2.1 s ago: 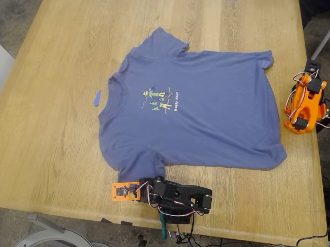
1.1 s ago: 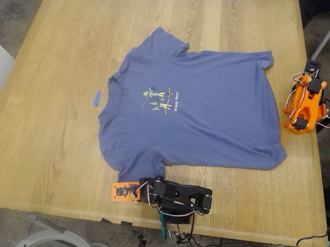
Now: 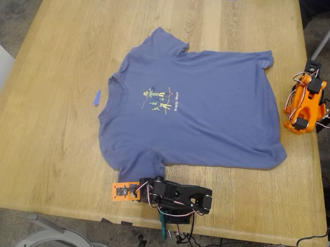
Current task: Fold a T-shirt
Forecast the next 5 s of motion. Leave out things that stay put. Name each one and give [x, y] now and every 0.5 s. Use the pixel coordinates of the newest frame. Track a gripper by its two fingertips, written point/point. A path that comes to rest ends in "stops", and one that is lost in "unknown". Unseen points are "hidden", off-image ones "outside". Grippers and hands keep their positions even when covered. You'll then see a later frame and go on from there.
left gripper: [136, 188]/[135, 184] [136, 188]/[135, 184] [136, 188]/[135, 184] [135, 188]/[135, 184] [135, 189]/[134, 185] [133, 188]/[133, 183] [127, 185]/[127, 180] [115, 176]/[117, 167] [112, 173]/[117, 156] [110, 180]/[117, 151] [101, 179]/[116, 149]
right gripper: [301, 81]/[303, 82] [301, 81]/[303, 82] [301, 81]/[303, 82] [301, 81]/[303, 82] [301, 81]/[303, 82] [301, 79]/[303, 81] [301, 71]/[304, 72] [296, 52]/[303, 52] [282, 48]/[299, 46] [274, 57]/[292, 52] [272, 70]/[288, 63]

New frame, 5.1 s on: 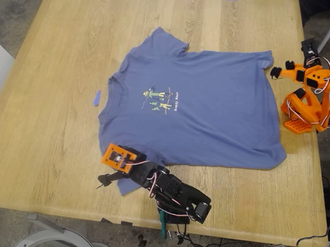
left gripper: [99, 179]/[115, 148] [94, 159]/[112, 136] [104, 147]/[122, 129] [109, 140]/[127, 124] [112, 137]/[129, 122] [107, 141]/[123, 126] [100, 137]/[116, 122] [100, 136]/[115, 122] [100, 135]/[114, 122] [100, 131]/[112, 120] [103, 125]/[111, 119]
right gripper: [272, 73]/[287, 65] [266, 81]/[277, 70] [246, 98]/[252, 84] [223, 114]/[226, 99] [208, 116]/[211, 101] [202, 117]/[206, 102] [202, 117]/[206, 102] [201, 120]/[205, 106] [200, 123]/[204, 110] stops

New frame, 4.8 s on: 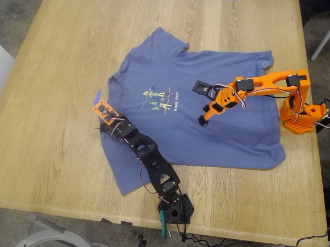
blue T-shirt: [189, 109] [189, 109] [189, 109] [189, 109] [189, 109] [190, 109] [190, 110] [191, 110] [192, 110] [194, 107] [195, 100]
left gripper: [101, 128]/[111, 119] [106, 121]/[111, 118] [109, 119]/[113, 116] [111, 118]/[114, 116] [112, 117]/[115, 115] [115, 116]/[119, 114] [121, 114]/[125, 112] [128, 113]/[132, 110] [133, 109]/[137, 107] [139, 99]/[143, 97] [149, 92]/[153, 90]
right gripper: [201, 122]/[205, 109] [199, 125]/[202, 112] [196, 129]/[200, 116] [195, 135]/[199, 122] [194, 136]/[198, 123] [193, 139]/[197, 126] [194, 141]/[197, 127] [195, 139]/[196, 130] [197, 136]/[197, 131] [199, 127]/[199, 124] [193, 108]/[194, 104]

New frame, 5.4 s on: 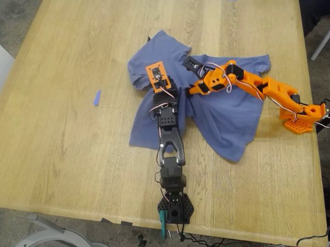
blue T-shirt: [195, 95] [201, 89] [205, 85] [205, 83] stops
left gripper: [157, 85]/[161, 84] [179, 83]/[183, 83] [198, 83]/[203, 83] [207, 91]/[212, 92] [216, 100]/[220, 101] [223, 104]/[229, 106] [220, 102]/[234, 110] [225, 105]/[237, 115] [223, 102]/[233, 114] [218, 98]/[228, 111] [214, 95]/[223, 108]
right gripper: [188, 93]/[190, 88] [188, 74]/[190, 71] [189, 59]/[191, 57] [193, 55]/[195, 54] [196, 51]/[198, 51] [198, 49]/[200, 51] stops

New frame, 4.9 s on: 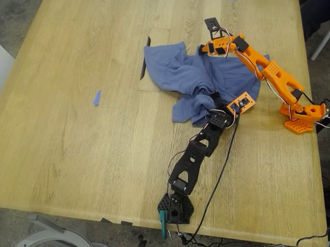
blue T-shirt: [205, 81] [204, 81] [201, 79] [197, 76] [194, 71] [192, 65] [199, 66] [215, 77] [231, 81] [250, 98] [262, 124]
left gripper: [214, 94]/[224, 109] [213, 98]/[220, 107] [207, 101]/[212, 104] [196, 94]/[202, 97] [189, 81]/[197, 84] [186, 69]/[197, 73] [187, 61]/[204, 70] [196, 74]/[215, 87] [206, 82]/[226, 96] [225, 90]/[242, 107] [258, 111]/[268, 132]
right gripper: [200, 49]/[202, 50] [200, 49]/[202, 50] [199, 48]/[201, 49] [198, 42]/[200, 43] [199, 32]/[202, 32] [203, 19]/[207, 17] [217, 6]/[220, 4] [238, 8]/[241, 5] [265, 12]/[269, 10] [286, 29]/[288, 24] [294, 58]/[289, 51]

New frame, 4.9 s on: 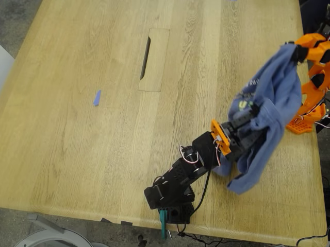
blue T-shirt: [261, 119] [267, 143] [254, 140] [240, 146] [231, 148] [223, 148] [215, 141] [209, 137] [201, 127] [190, 114] [184, 107]
left gripper: [256, 108]/[266, 129] [268, 125]/[275, 144] [249, 124]/[259, 138] [231, 132]/[239, 143] [214, 131]/[222, 139] [195, 128]/[205, 132] [169, 123]/[179, 124] [156, 122]/[165, 122] [147, 112]/[156, 111] [136, 99]/[145, 97] [131, 91]/[139, 89]
right gripper: [293, 53]/[289, 46] [297, 77]/[290, 69] [292, 89]/[286, 83] [280, 100]/[277, 94] [252, 103]/[252, 97] [225, 100]/[227, 94] [215, 87]/[217, 81] [205, 82]/[208, 77] [197, 74]/[200, 69] [187, 64]/[190, 59] [183, 59]/[186, 54]

